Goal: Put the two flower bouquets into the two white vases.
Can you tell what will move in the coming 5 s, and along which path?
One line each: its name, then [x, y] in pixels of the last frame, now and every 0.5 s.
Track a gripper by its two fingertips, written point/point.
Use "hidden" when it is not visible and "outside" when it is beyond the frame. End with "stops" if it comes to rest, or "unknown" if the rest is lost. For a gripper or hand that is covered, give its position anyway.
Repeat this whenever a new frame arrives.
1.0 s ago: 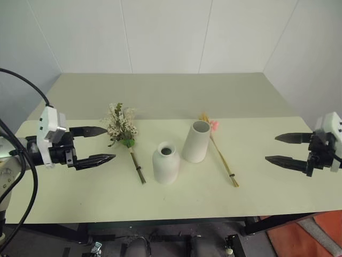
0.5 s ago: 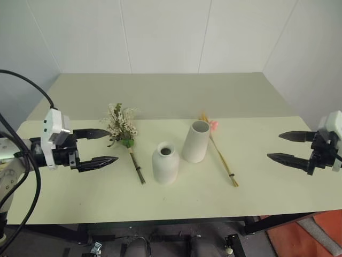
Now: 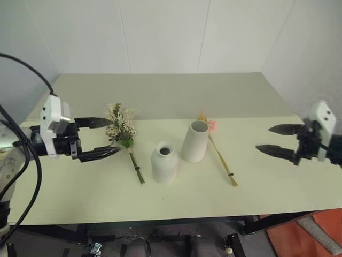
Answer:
wheat bouquet with pink flowers: [215, 143] [215, 143] [215, 143] [220, 139] [233, 108] [223, 85] [213, 63] [207, 47] [211, 41] [211, 41] [208, 51]
left gripper: [113, 122]/[121, 149] [120, 112]/[127, 140] [122, 120]/[129, 147] [120, 122]/[128, 148] [120, 118]/[128, 145] [124, 115]/[132, 141] [129, 111]/[136, 136] [132, 109]/[138, 133] [132, 110]/[138, 134] [131, 111]/[137, 135] [131, 113]/[137, 137]
right gripper: [268, 130]/[255, 147] [246, 131]/[230, 140] [231, 138]/[216, 150] [224, 141]/[219, 146] [236, 118]/[234, 120] [223, 99]/[220, 101] [210, 80]/[207, 82] [202, 68]/[199, 69] [205, 62]/[202, 63] [205, 63]/[202, 64] [203, 74]/[199, 75]

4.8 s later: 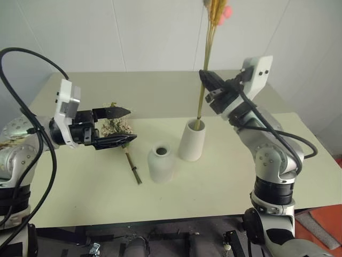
wheat bouquet with pink flowers: [208, 47] [208, 57] [198, 82] [194, 95] [196, 94] [199, 94] [199, 95] [198, 95] [198, 95] stops
dried bouquet with pink roses: [126, 138] [126, 138] [126, 138] [126, 138] [124, 134] [116, 77] [148, 47] [183, 56] [185, 72] [184, 91] [188, 107]
left gripper: [131, 112]/[137, 136] [131, 115]/[137, 139] [126, 121]/[135, 143] [125, 136]/[138, 151] [121, 144]/[128, 155] [116, 98]/[120, 103] [152, 74]/[156, 76] [181, 91]/[186, 93] [178, 109]/[186, 114] [156, 131]/[166, 144] [122, 145]/[130, 166]
right gripper: [203, 70]/[199, 71] [203, 79]/[199, 80] [210, 94]/[196, 98] [224, 110]/[207, 126] [232, 120]/[221, 143] [235, 126]/[228, 150] [237, 132]/[233, 155] [240, 133]/[236, 157] [242, 134]/[236, 158] [241, 136]/[236, 159] [242, 137]/[237, 160]

